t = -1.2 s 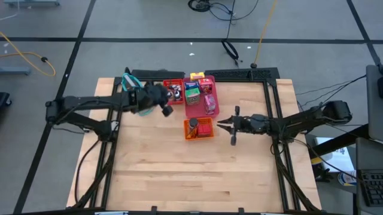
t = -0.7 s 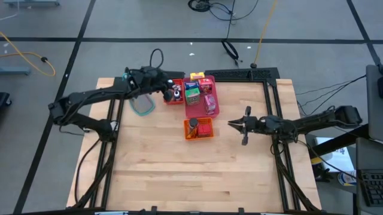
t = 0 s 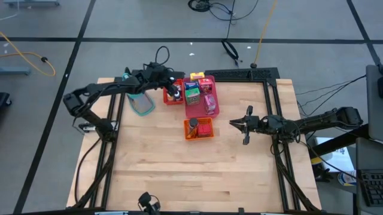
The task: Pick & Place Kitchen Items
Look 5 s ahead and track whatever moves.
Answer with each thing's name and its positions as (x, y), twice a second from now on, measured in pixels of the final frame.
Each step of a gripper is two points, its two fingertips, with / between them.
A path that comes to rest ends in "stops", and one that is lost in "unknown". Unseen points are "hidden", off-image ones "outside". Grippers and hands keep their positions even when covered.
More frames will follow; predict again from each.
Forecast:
robot's left gripper: (174, 79)/(175, 80) (174, 76)/(176, 79) (173, 75)/(177, 79) (172, 74)/(177, 80) (162, 91)/(166, 98) (154, 109)/(157, 116) (155, 118)/(157, 125) stops
robot's right gripper: (230, 123)/(230, 122) (230, 123)/(230, 122) (230, 123)/(230, 122) (230, 123)/(230, 122) (231, 120)/(232, 119) (232, 121)/(232, 119) (233, 116)/(234, 115) (233, 115)/(234, 114) (239, 109)/(240, 108) (256, 101)/(256, 100) (246, 108)/(246, 107)

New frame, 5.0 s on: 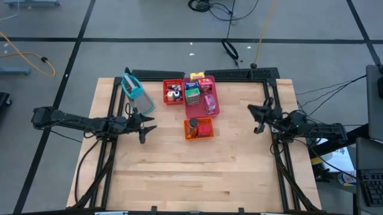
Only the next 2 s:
robot's right gripper: (246, 108)/(246, 107) (241, 114)/(241, 113) stops

